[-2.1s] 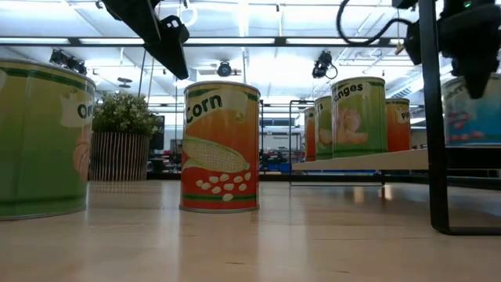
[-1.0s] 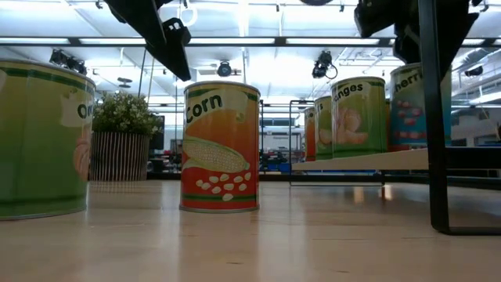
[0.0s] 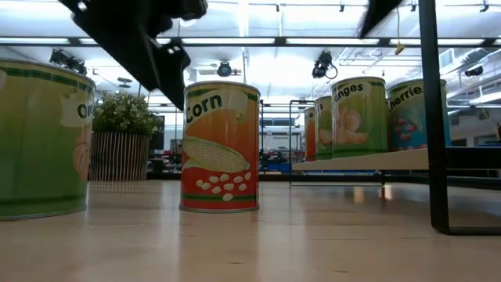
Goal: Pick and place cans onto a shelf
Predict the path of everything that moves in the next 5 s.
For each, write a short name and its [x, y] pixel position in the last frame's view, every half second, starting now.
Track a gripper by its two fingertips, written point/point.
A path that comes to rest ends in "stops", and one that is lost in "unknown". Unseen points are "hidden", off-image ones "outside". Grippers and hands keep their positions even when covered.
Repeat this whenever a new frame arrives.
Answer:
red corn can: [220, 146] [262, 146] [295, 146] [293, 145] [299, 145] [302, 146] [304, 146] [302, 147] [307, 61] [401, 65] [468, 81]
robot's left gripper: [186, 110]/[158, 91] [223, 132]/[205, 123] [238, 109]/[230, 103] [201, 66]/[187, 49] [185, 60]/[171, 44] [183, 61]/[169, 45] [182, 62]/[167, 44] [180, 63]/[165, 46] [180, 64]/[164, 47] [177, 65]/[160, 43] [179, 64]/[162, 41]
robot's right gripper: [375, 30]/[368, 41] [307, 1]/[296, 30] [296, 47]/[278, 72] [278, 70]/[261, 86] [291, 88]/[269, 99] [284, 40]/[263, 70] [295, 92]/[272, 105] [307, 124]/[285, 131] [310, 38]/[289, 60] [400, 25]/[368, 51] [487, 54]/[445, 76]

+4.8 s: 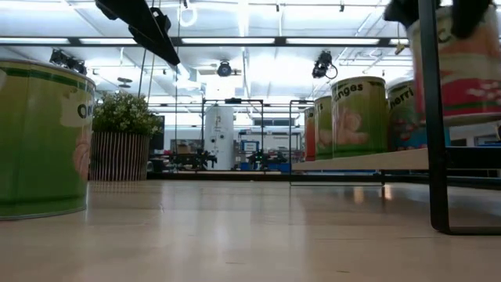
red corn can: [458, 67] [482, 103] stops
blue tomatoes can: hidden hidden hidden hidden hidden hidden hidden hidden [181, 82] [310, 63] [387, 85]
robot's left gripper: [179, 64]/[163, 42] [178, 63]/[160, 39] [175, 63]/[152, 33] [114, 57]/outside outside outside [10, 153]/outside [44, 134]/[2, 130] [181, 79]/[169, 56] [306, 68]/[320, 38] [373, 109]/[406, 84]
robot's right gripper: [468, 36]/[426, 63] [497, 73]/[450, 91] [475, 44]/[437, 66] [351, 9]/[337, 27] outside outside outside outside outside outside outside

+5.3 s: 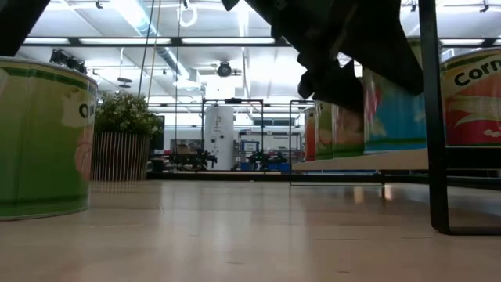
blue tomatoes can: [404, 97] [402, 100] [380, 104] [380, 104] [380, 104] [380, 104] [380, 104] [380, 104] [384, 105] stops
green oranges can: [39, 139] [39, 139] [39, 139] [39, 139] [39, 139] [68, 127] [141, 97] [287, 78] [391, 60] [415, 57] [432, 69]
robot's left gripper: [384, 114]/[424, 88] [389, 82]/[430, 63] [316, 10]/outside outside outside [44, 176]/outside [125, 161]/[96, 147] [272, 117]/[286, 90] [367, 100]/[399, 73] [386, 99]/[428, 69] [395, 114]/[451, 81]

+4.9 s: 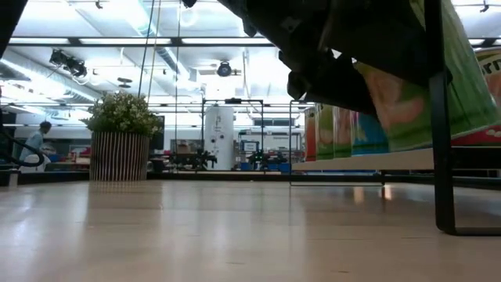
green oranges can: [429, 68] [445, 72] stops
robot's left gripper: [396, 112]/[449, 81] [380, 116]/[428, 97] [323, 70]/[343, 55] [322, 73]/[333, 66] [303, 32]/[307, 26] outside [265, 9]/[265, 5] [209, 18]/[209, 16] [169, 27]/[169, 27] [148, 42]/[148, 42] [143, 55]/[143, 55]
robot's right gripper: outside outside outside outside outside outside outside outside/[409, 19] [429, 4]/[393, 32] [411, 36]/[386, 60] [393, 50]/[379, 67]

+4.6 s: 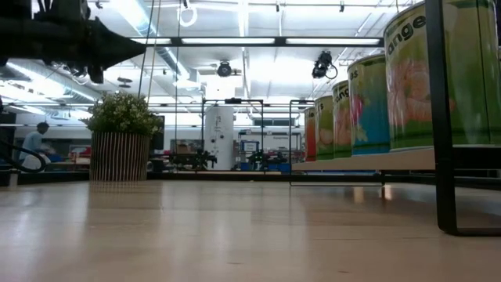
robot's left gripper: [146, 47]/[146, 47] [143, 55]/[143, 55] [144, 69]/[144, 69] [144, 71]/[144, 70] [144, 76]/[144, 76] stops
robot's right gripper: [407, 32]/[384, 56] [391, 57]/[379, 73] [385, 59]/[381, 65] [381, 78]/[380, 80] [384, 97]/[384, 97] [382, 109]/[382, 109] stops

